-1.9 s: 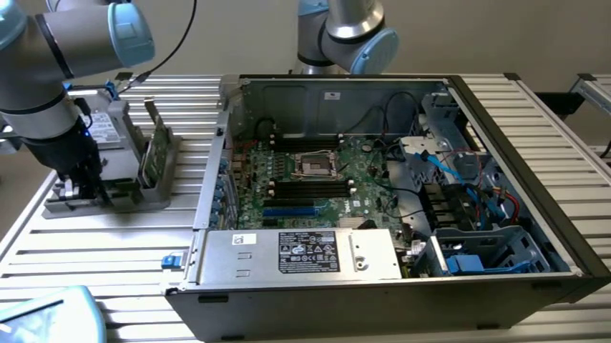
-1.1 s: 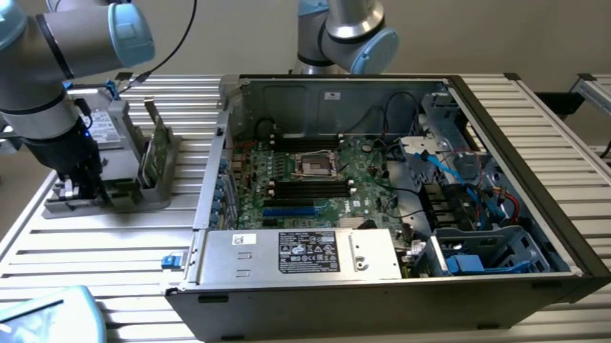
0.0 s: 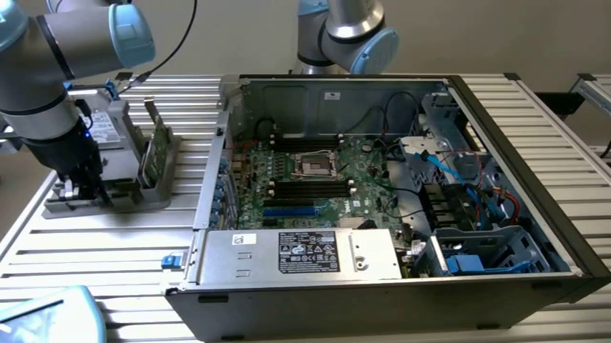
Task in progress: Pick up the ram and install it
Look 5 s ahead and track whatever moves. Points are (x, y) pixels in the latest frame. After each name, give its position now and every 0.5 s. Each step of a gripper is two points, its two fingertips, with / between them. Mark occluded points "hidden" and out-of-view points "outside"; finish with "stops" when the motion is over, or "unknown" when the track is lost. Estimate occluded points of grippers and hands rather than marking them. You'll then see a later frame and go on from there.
gripper: (100, 200)/(100, 202) (100, 200)/(100, 201) (99, 199)/(99, 200) (99, 198)/(98, 200) (98, 198)/(97, 200) (97, 197)/(96, 199) (96, 196)/(95, 197) (95, 195)/(94, 197) (93, 194)/(92, 196) stops

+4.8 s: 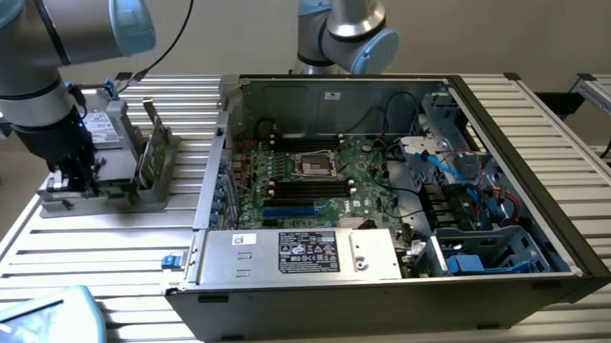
green RAM stick: (82, 194) (79, 192) (72, 184) (69, 174) (70, 165) (74, 155) (80, 144) (89, 134) (98, 123) (110, 116) (124, 114)
gripper: (91, 192)/(90, 194) (88, 190)/(87, 192) (83, 184)/(82, 186) (79, 175)/(78, 177) (83, 165)/(83, 167) (88, 155)/(87, 157) (93, 145)/(93, 147) (102, 135)/(102, 137) (113, 124)/(112, 126) (123, 113)/(123, 115) (136, 112)/(135, 114)

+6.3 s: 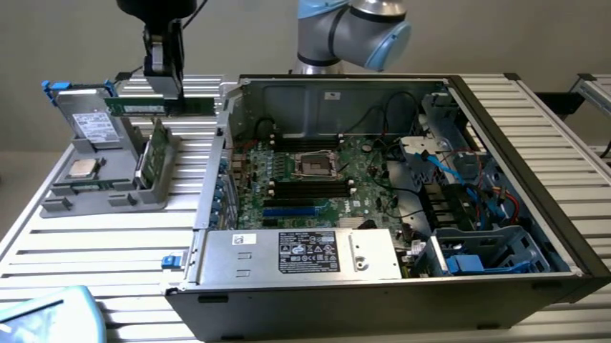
green RAM stick: (160, 107) (176, 104) (192, 101) (210, 100) (229, 99) (247, 97) (266, 96) (283, 95) (291, 96) (296, 98) (301, 100)
gripper: (176, 107)/(176, 109) (192, 105)/(192, 107) (208, 103)/(208, 104) (225, 101)/(225, 103) (243, 100)/(244, 102) (261, 99)/(262, 100) (279, 97)/(279, 99) (296, 96)/(296, 98) (305, 94)/(306, 96) (309, 96)/(310, 98) (313, 99)/(314, 101)

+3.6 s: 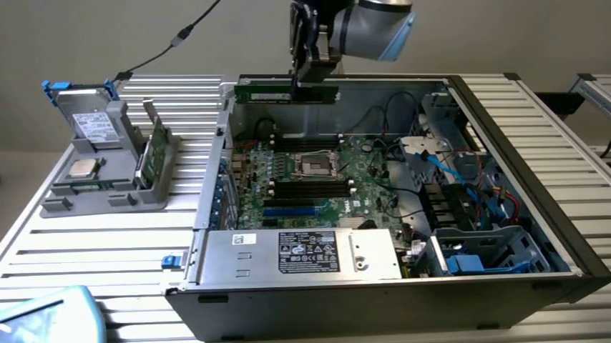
green RAM stick: (286, 94) (292, 96) (297, 99) (302, 101) (307, 103) (310, 108) (312, 110) (312, 113) (312, 114) (313, 117) (314, 120)
gripper: (299, 95)/(299, 97) (306, 94)/(307, 96) (310, 97)/(310, 98) (314, 100)/(315, 102) (319, 104)/(319, 106) (322, 109)/(322, 111) (324, 113)/(324, 115) (323, 114)/(323, 116) (323, 116)/(323, 117) (322, 120)/(323, 122) (324, 123)/(324, 125)

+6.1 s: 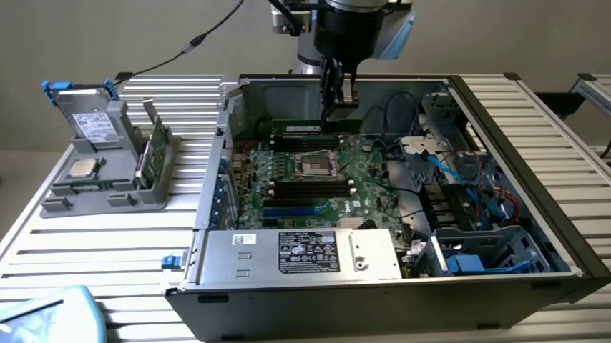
green RAM stick: (317, 127) (316, 131) (316, 134) (316, 138) (316, 139) (316, 139) (316, 139) (315, 141) (315, 144) (314, 148) (314, 152)
gripper: (327, 127)/(328, 129) (327, 130)/(328, 131) (327, 134)/(327, 136) (326, 138)/(327, 140) (326, 139)/(327, 140) (326, 139)/(326, 140) (326, 139)/(326, 140) (326, 140)/(326, 141) (326, 144)/(326, 145) (325, 148)/(325, 150) (325, 152)/(325, 154)

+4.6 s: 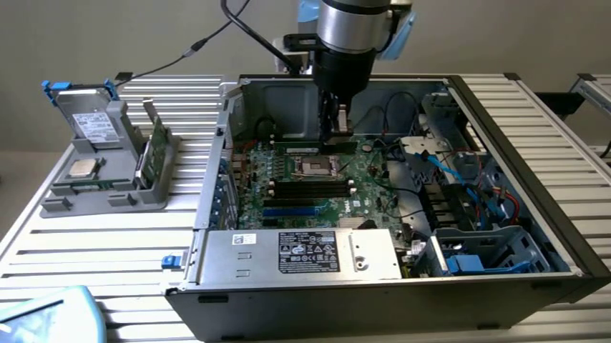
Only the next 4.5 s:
green RAM stick: (314, 149) (314, 153) (313, 157) (313, 161) (313, 165) (313, 169) (313, 173) (313, 176) (312, 179) (311, 181)
gripper: (325, 149)/(325, 150) (324, 153)/(325, 154) (324, 157)/(324, 158) (324, 161)/(324, 162) (324, 164)/(324, 166) (324, 168)/(324, 170) (324, 172)/(324, 173) (323, 175)/(323, 177) (322, 179)/(323, 181) (322, 181)/(322, 183)

